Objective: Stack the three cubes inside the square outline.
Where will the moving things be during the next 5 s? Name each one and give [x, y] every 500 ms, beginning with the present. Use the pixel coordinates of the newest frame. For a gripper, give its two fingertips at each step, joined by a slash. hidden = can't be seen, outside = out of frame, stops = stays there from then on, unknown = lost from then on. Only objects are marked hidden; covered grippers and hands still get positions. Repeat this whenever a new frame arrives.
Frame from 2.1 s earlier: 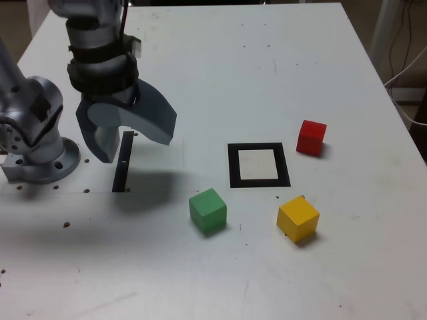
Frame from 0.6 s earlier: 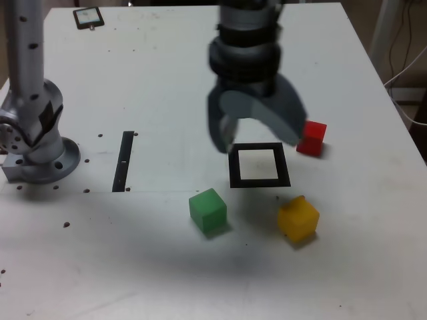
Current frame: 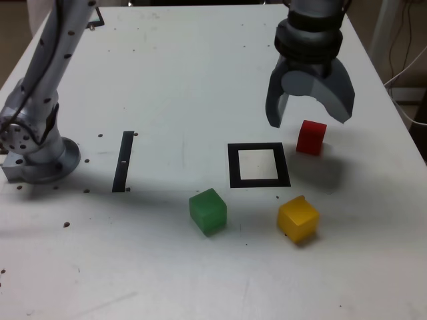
red cube: [312, 138] [312, 138] [307, 134] [302, 131] [283, 124] [262, 132] [255, 149] [255, 154] stops
gripper: [342, 134]/[283, 118] [326, 147]/[281, 129] [319, 151]/[294, 141] [317, 150]/[300, 144] [282, 132]/[265, 128] [272, 146]/[254, 145] [260, 161]/[243, 159] [281, 167]/[243, 161] [294, 165]/[237, 155] [303, 145]/[235, 140] [335, 196]/[263, 191]

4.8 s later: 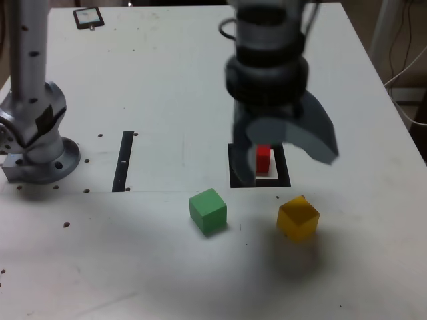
yellow cube: [298, 219] [298, 219] [298, 219] [298, 219] [298, 219] [282, 182] [267, 144] [258, 124] [258, 130] [258, 137] [256, 137]
gripper: [328, 173]/[254, 169] [321, 207]/[259, 204] [328, 224]/[275, 224] [315, 229]/[280, 229] [299, 224]/[281, 224] [297, 188]/[279, 189] [277, 140]/[260, 139] [261, 139]/[246, 137] [262, 144]/[247, 141] [300, 151]/[241, 141] [293, 139]/[232, 129]

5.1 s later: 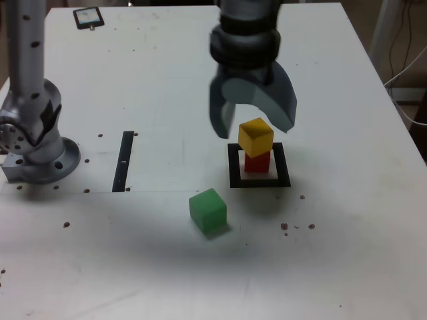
green cube: [208, 211] [208, 211] [208, 211] [209, 213] [206, 212] [203, 191] [221, 118] [241, 107] [254, 115] [258, 116] [258, 117]
gripper: [293, 139]/[229, 128] [243, 185]/[181, 159] [243, 222]/[183, 196] [240, 239]/[195, 220] [219, 224]/[198, 214] [212, 201]/[198, 194] [227, 116]/[213, 112] [253, 122]/[240, 117] [260, 126]/[246, 122] [274, 129]/[252, 123] [301, 133]/[241, 115]

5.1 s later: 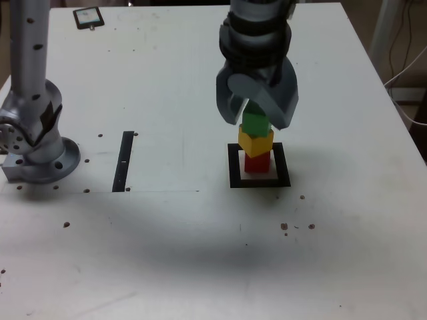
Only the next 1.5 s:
gripper: [300, 130]/[240, 112] [261, 93]/[197, 76] [192, 101]/[128, 92] [146, 148]/[87, 134]

